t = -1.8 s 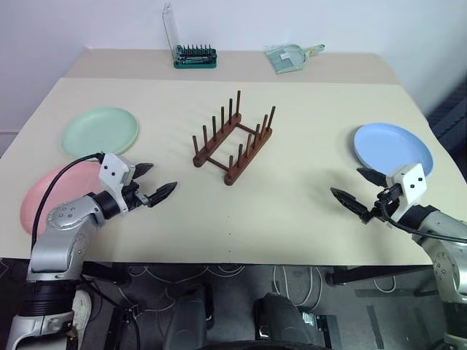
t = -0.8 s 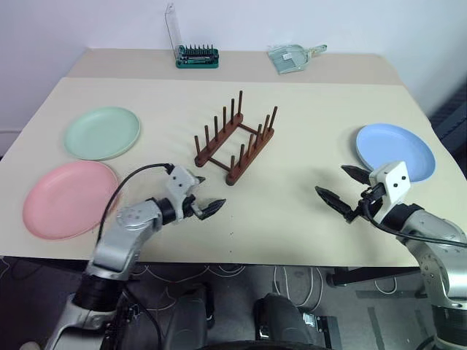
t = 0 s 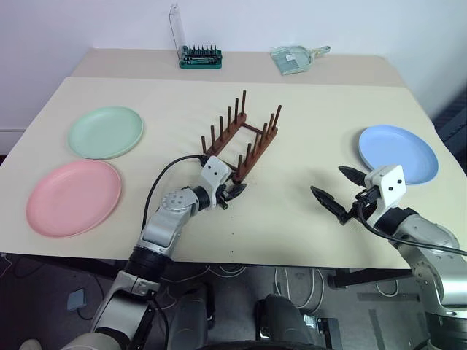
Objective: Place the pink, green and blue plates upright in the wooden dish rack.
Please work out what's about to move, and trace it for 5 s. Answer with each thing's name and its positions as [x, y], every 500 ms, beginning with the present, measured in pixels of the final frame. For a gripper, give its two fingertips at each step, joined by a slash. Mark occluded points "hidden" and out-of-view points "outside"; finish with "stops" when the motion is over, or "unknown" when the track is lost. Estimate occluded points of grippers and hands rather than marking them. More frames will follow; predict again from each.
wooden dish rack: [242, 141] [263, 153] [275, 166] [275, 170] [273, 169] [273, 168] [270, 161] [269, 155] stops
left gripper: [233, 174]/[247, 184] [235, 181]/[242, 191] [234, 187]/[238, 198] [227, 187]/[230, 203] [229, 194]/[231, 206] [237, 201]/[239, 203] [233, 190]/[235, 193] [229, 182]/[231, 184] [190, 163]/[201, 179] [60, 155]/[96, 159] [31, 206]/[42, 198]
right gripper: [338, 167]/[310, 187] [328, 184]/[304, 204] [325, 195]/[301, 215] [323, 198]/[303, 216] [316, 200]/[305, 211] [304, 197]/[303, 199] [303, 189]/[302, 191] [303, 184]/[302, 186] [308, 188]/[295, 209] [277, 182]/[266, 214] [268, 184]/[257, 217]

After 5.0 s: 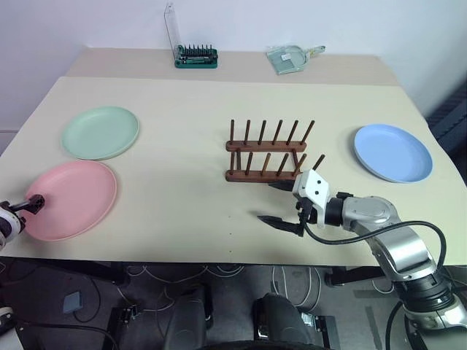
pink plate: [70, 200] [101, 195] [137, 149] [182, 82] [213, 81] [243, 69] [297, 46] [311, 62] [314, 87] [320, 104] [318, 122]
left gripper: [31, 206]/[42, 198] [61, 193]/[68, 189] [92, 141]/[96, 139] [131, 69]/[135, 68] [163, 63]/[167, 62] [142, 52]/[157, 48] [136, 81]/[164, 85] [195, 162]/[213, 187] [206, 172]/[222, 198] [209, 173]/[225, 199] [210, 171]/[226, 197]
right gripper: [268, 184]/[257, 217] [268, 181]/[258, 215] [254, 158]/[246, 197] [225, 120]/[223, 161] [214, 118]/[215, 143] [231, 114]/[233, 120] [282, 84]/[281, 89] [311, 84]/[306, 87] [318, 94]/[314, 95] [326, 104]/[322, 105] [353, 95]/[338, 94]

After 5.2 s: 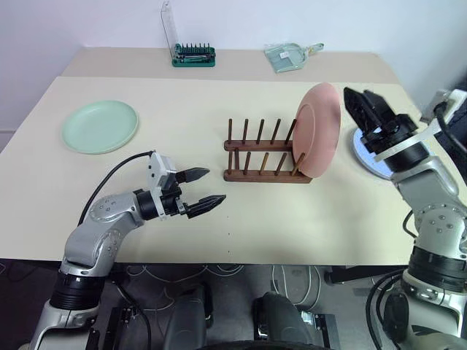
green plate: [100, 127] [100, 127] [101, 125] [117, 122] [144, 101] [210, 50] [230, 58] [238, 64] [239, 61] [252, 48] [285, 80]
left gripper: [210, 170]/[226, 195] [103, 140]/[122, 129] [84, 141]/[97, 130] [84, 136]/[87, 135] [106, 112]/[109, 110] [159, 55]/[163, 54] [154, 49]/[165, 39] [133, 42]/[152, 21] [64, 44]/[104, 31] [150, 130]/[179, 141] [187, 153]/[208, 172]
right gripper: [366, 90]/[345, 87] [314, 86]/[287, 120] [285, 105]/[262, 146] [273, 129]/[255, 169] [268, 120]/[250, 162] [251, 96]/[240, 140] [247, 100]/[242, 131] [241, 111]/[241, 127] [232, 113]/[235, 120] [244, 85]/[236, 90] [282, 89]/[276, 90]

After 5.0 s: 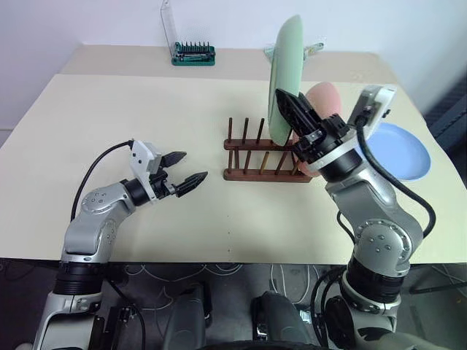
green plate: [285, 80] [284, 97] [282, 113] [280, 127] stops
blue plate: [393, 152] [393, 152] [393, 152] [393, 152] [393, 152] [393, 152] [387, 149] [398, 150] [443, 51] [331, 25] [235, 64]
left gripper: [187, 153]/[208, 172] [190, 157]/[211, 176] [193, 160]/[213, 181] [194, 161]/[214, 182] [198, 164]/[217, 186] [205, 169]/[222, 193] [222, 176]/[235, 205] [228, 174]/[243, 204] [207, 158]/[225, 183] [185, 156]/[204, 178] [175, 158]/[195, 179]
right gripper: [282, 89]/[276, 90] [282, 101]/[277, 101] [283, 113]/[278, 113] [293, 118]/[270, 118] [335, 118]/[304, 128] [398, 121]/[362, 144] [390, 153]/[370, 172] [385, 163]/[380, 169] [419, 79]/[414, 84] [314, 33]/[305, 36] [232, 64]/[226, 65]

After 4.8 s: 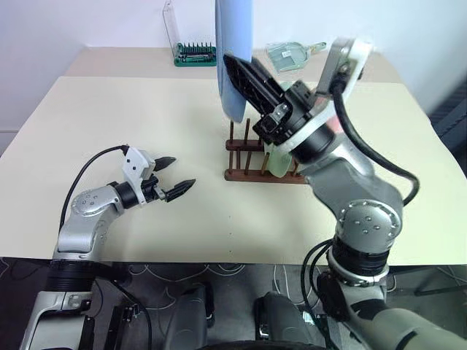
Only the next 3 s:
blue plate: [234, 51] [237, 82] [242, 100] [242, 120] [240, 128] stops
right gripper: [231, 54]/[223, 55] [235, 80]/[229, 81] [239, 87]/[233, 88] [247, 94]/[232, 91] [267, 71]/[234, 86] [358, 106]/[319, 130] [414, 155]/[375, 171]

